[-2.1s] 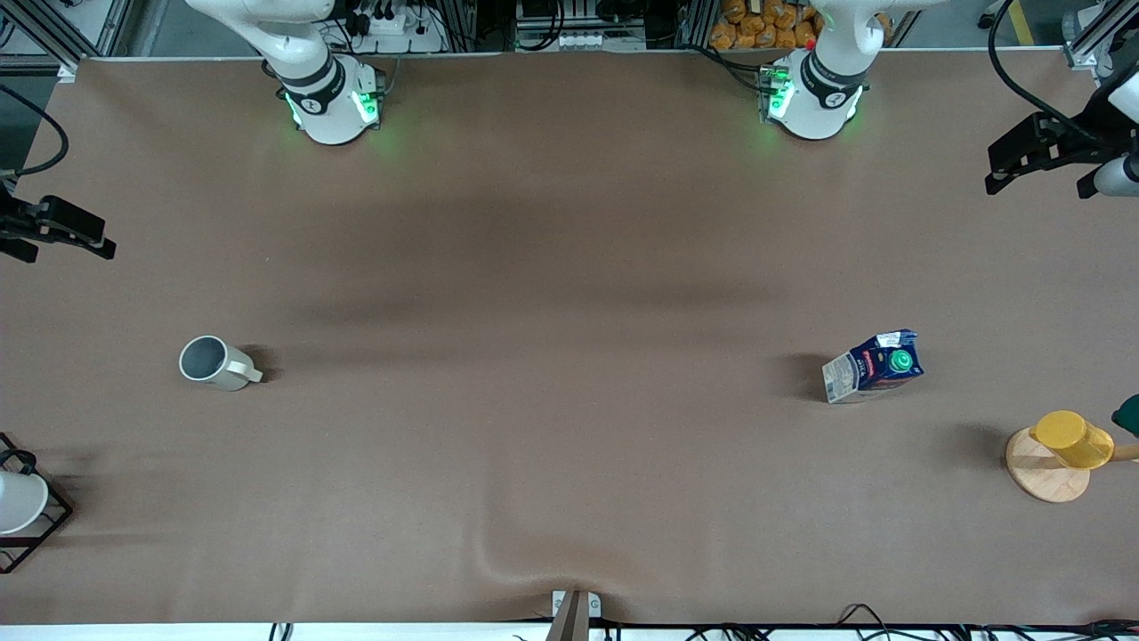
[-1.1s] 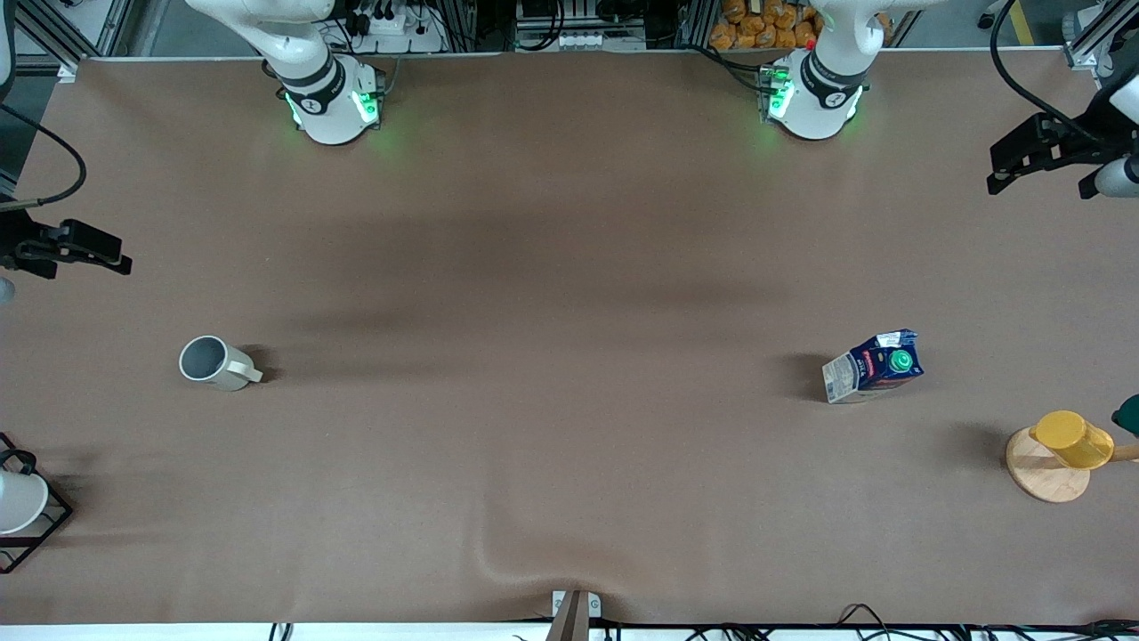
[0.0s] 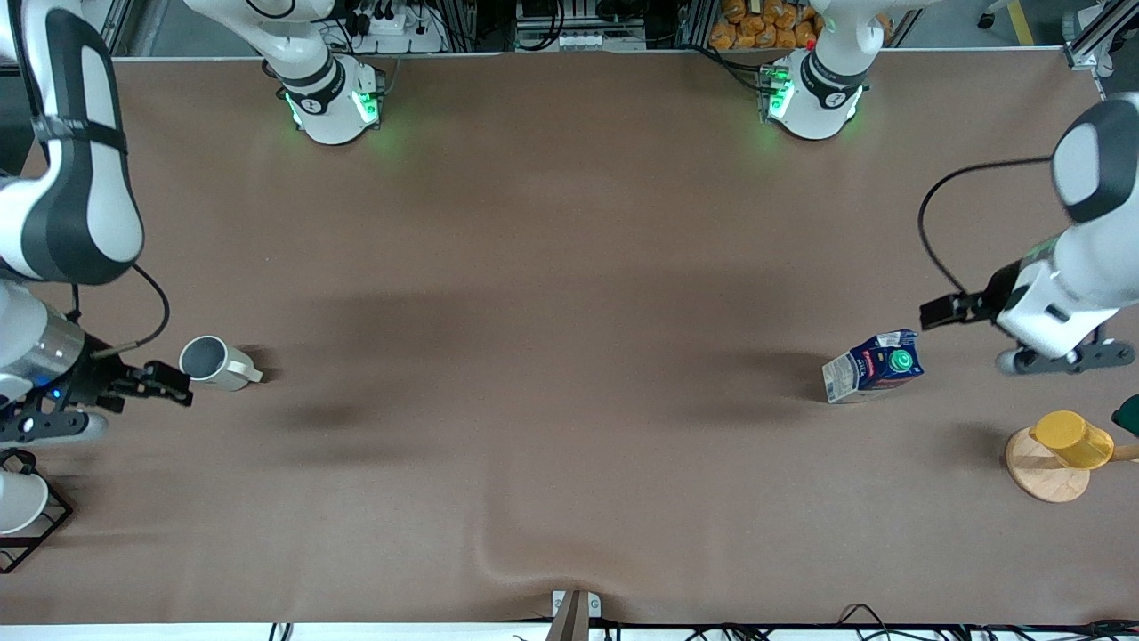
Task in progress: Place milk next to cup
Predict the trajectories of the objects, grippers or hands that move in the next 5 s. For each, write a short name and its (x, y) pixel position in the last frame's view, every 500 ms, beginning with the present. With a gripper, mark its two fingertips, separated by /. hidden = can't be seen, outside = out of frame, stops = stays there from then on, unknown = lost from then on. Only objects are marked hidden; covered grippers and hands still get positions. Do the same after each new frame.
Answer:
light grey mug: (217, 363) (217, 363) (217, 363) (217, 363) (217, 363) (219, 360) (226, 361) hidden hidden hidden (553, 312)
blue and white milk carton: (872, 367) (872, 367) (872, 367) (872, 367) (872, 367) (894, 355) (930, 328) stops
robot's left gripper: (928, 322)/(991, 316) (895, 374)/(951, 367) (879, 369)/(933, 362) (873, 361)/(927, 355) (874, 360)/(920, 356) (898, 350)/(922, 348) (941, 319)/(964, 317) stops
robot's right gripper: (121, 404)/(184, 398) (78, 471)/(145, 442) (165, 373)/(212, 355) (189, 356)/(232, 341) (213, 351)/(242, 341) (222, 347)/(225, 346) (224, 350)/(227, 349) (325, 339)/(328, 339) (480, 317)/(483, 318) (563, 286)/(566, 287) (554, 294)/(578, 304)

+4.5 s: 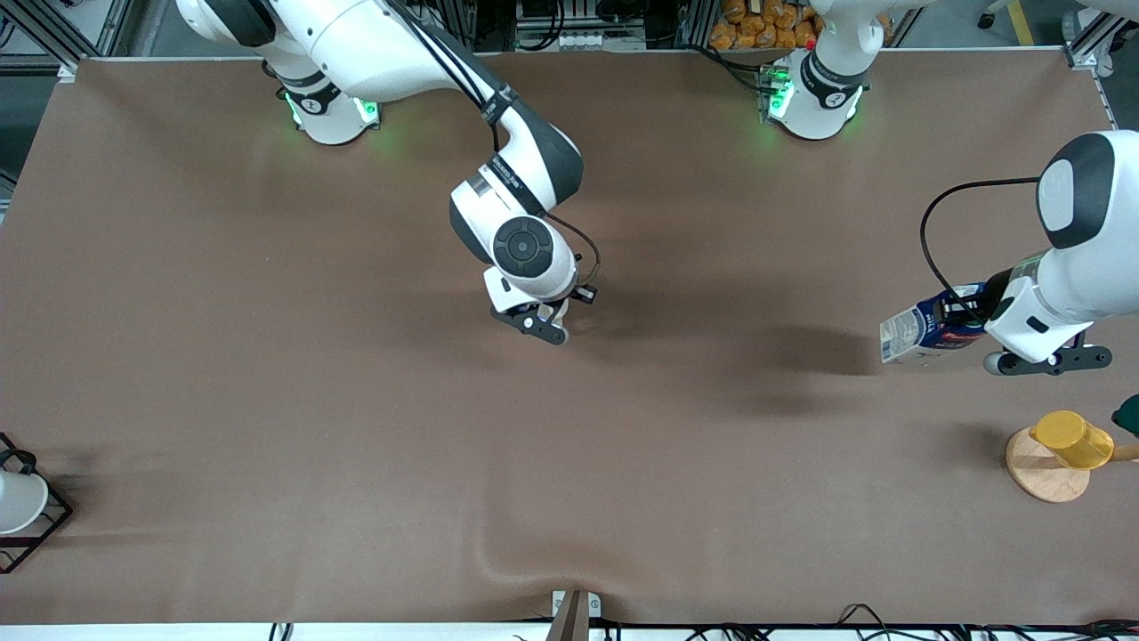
blue and white milk carton: (932, 326) (931, 326) (826, 297) (702, 262) (590, 232) (579, 241) (568, 249) (561, 249) (557, 250) (554, 257) (553, 260)
robot's left gripper: (942, 319)/(965, 316) (942, 319)/(964, 317) (860, 279)/(883, 277) (696, 215)/(719, 212) (569, 208)/(590, 204) (544, 215)/(563, 211) (546, 223)/(566, 219) (545, 221)/(565, 217) (540, 219)/(559, 215) (539, 237)/(557, 234) (544, 252)/(562, 249)
robot's right gripper: (564, 287)/(567, 288) (552, 294)/(579, 306) (433, 331)/(484, 344) (231, 371)/(288, 364) (78, 293)/(145, 286) (33, 247)/(104, 243) (24, 241)/(96, 243) (17, 237)/(89, 240) (22, 239)/(93, 241) (28, 236)/(98, 237) (33, 239)/(102, 240)

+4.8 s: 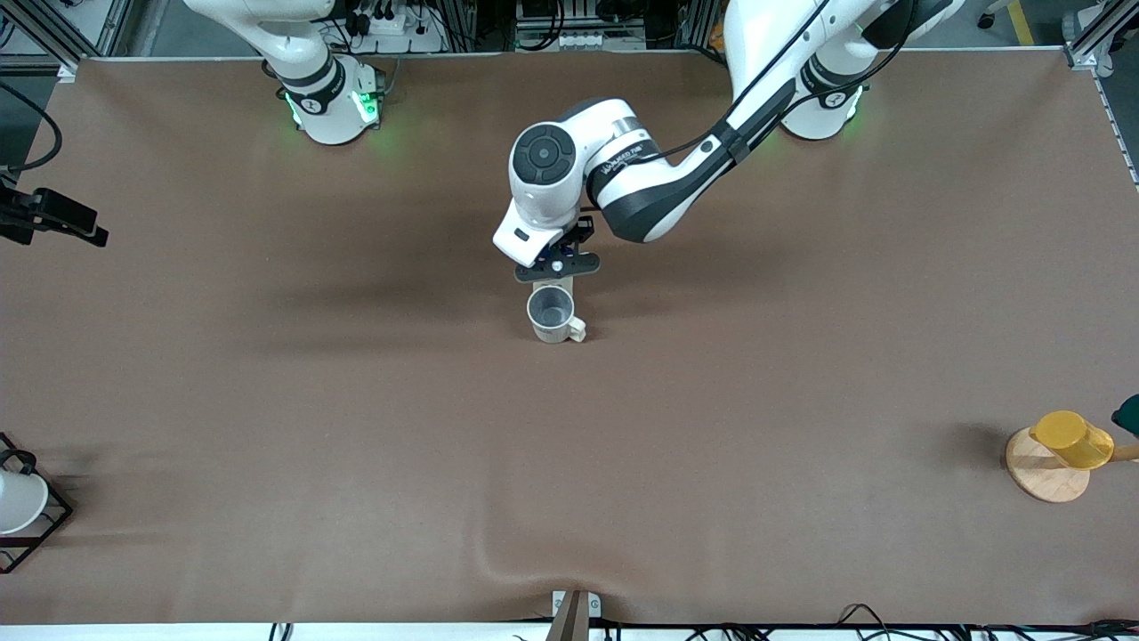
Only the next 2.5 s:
robot's left gripper: (541, 246)/(558, 243) (537, 255)/(569, 251) (532, 263)/(584, 256) (673, 263)/(733, 238) (806, 247)/(876, 227) (983, 218)/(1061, 209)

